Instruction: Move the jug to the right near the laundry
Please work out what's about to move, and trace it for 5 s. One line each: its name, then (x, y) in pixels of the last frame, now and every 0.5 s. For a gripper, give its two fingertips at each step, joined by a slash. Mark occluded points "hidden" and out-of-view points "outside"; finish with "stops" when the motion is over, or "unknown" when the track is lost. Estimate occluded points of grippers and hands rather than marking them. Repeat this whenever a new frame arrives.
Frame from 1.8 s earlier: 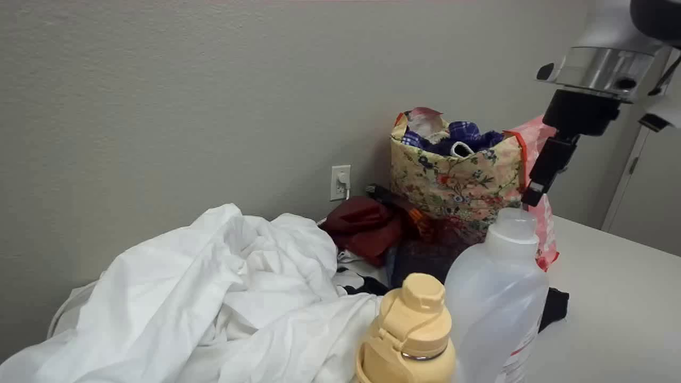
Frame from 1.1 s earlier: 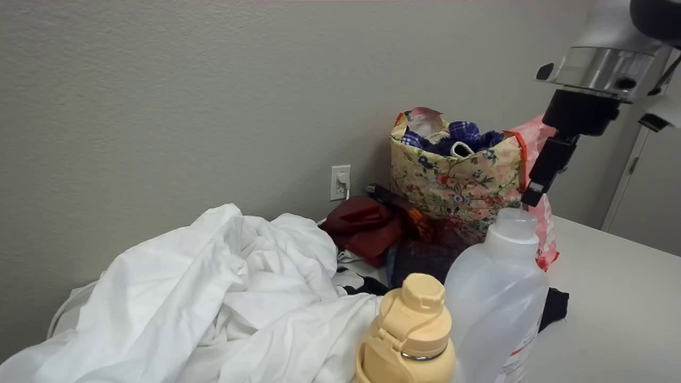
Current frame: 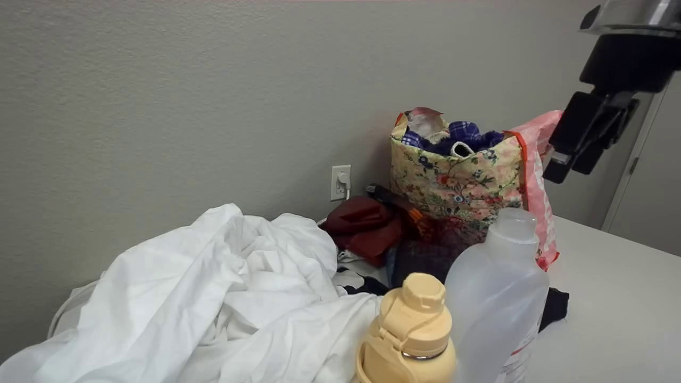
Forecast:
gripper: (575, 171)/(551, 180) (612, 221)/(591, 231) (629, 294)/(612, 311) (618, 348)/(567, 368) (600, 355)/(540, 369) (608, 372)/(527, 376) (612, 377)/(498, 351) (581, 357)/(469, 313) (528, 351)/(430, 300) (518, 309)/(434, 263) (524, 310)/(441, 263)

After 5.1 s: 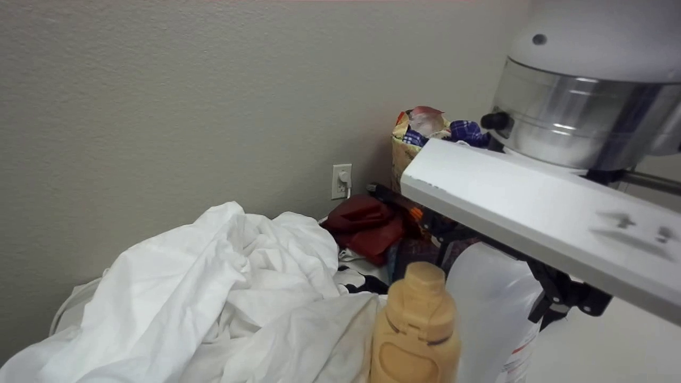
translucent detergent jug: (496, 311) (496, 311) (496, 311) (496, 311) (497, 312) (501, 314) (510, 317) (518, 316) (506, 302) (509, 277) (548, 235)
gripper: (525, 311)/(442, 265) (520, 322)/(438, 279) (493, 318)/(418, 277) (485, 318)/(417, 280) (478, 314)/(415, 277) (474, 311)/(425, 282) (465, 307)/(437, 289) (465, 304)/(444, 289) (474, 278)/(459, 266) (492, 239)/(491, 238) (543, 200)/(542, 200)

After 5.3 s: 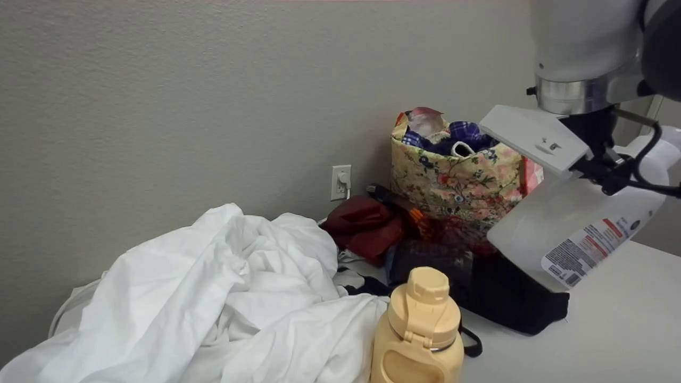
translucent detergent jug: (580, 213) (585, 219) (588, 223) (588, 224) (579, 201) (571, 178) (577, 167) (587, 172) (594, 182) (604, 194) (614, 205)
gripper: (572, 183)/(571, 182) (589, 182)/(588, 181) (580, 188)/(579, 187) (580, 190)/(579, 189) (565, 197)/(564, 197) (566, 147)/(566, 147) (575, 136)/(575, 136) (575, 146)/(575, 146) (580, 159)/(579, 159) (588, 170)/(588, 170) (596, 181)/(596, 181)

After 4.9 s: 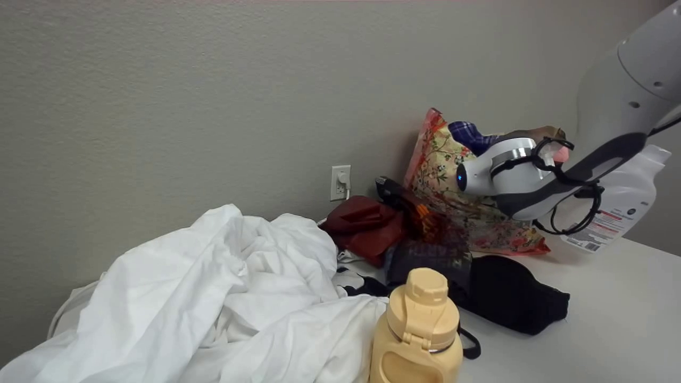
translucent detergent jug: (612, 202) (621, 215) (618, 226) (620, 234) (621, 234) (618, 227) (609, 214) (611, 217) (617, 226) (622, 234) (619, 233)
gripper: (593, 179)/(593, 178) (601, 189)/(601, 189) (608, 196)/(599, 191) (616, 202)/(590, 186) (617, 202)/(592, 187) (611, 197)/(602, 192) (597, 185)/(596, 184) (591, 179)/(589, 179) (606, 193)/(583, 188) (614, 206)/(574, 199) (607, 207)/(567, 201)

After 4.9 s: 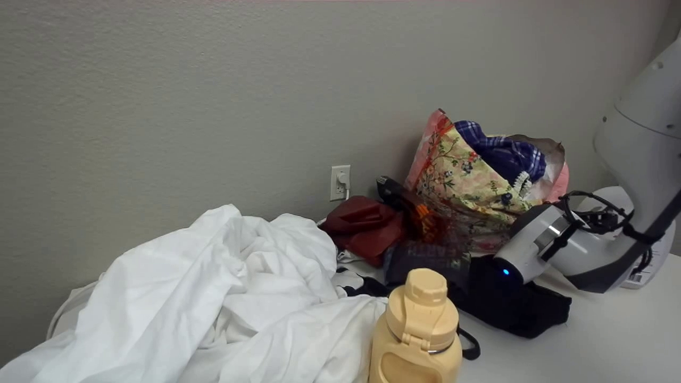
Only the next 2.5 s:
gripper: (608, 208)/(567, 202) (610, 203)/(568, 198) (622, 189)/(578, 185) (629, 174)/(583, 168) (615, 150)/(573, 140) (571, 137)/(543, 121)

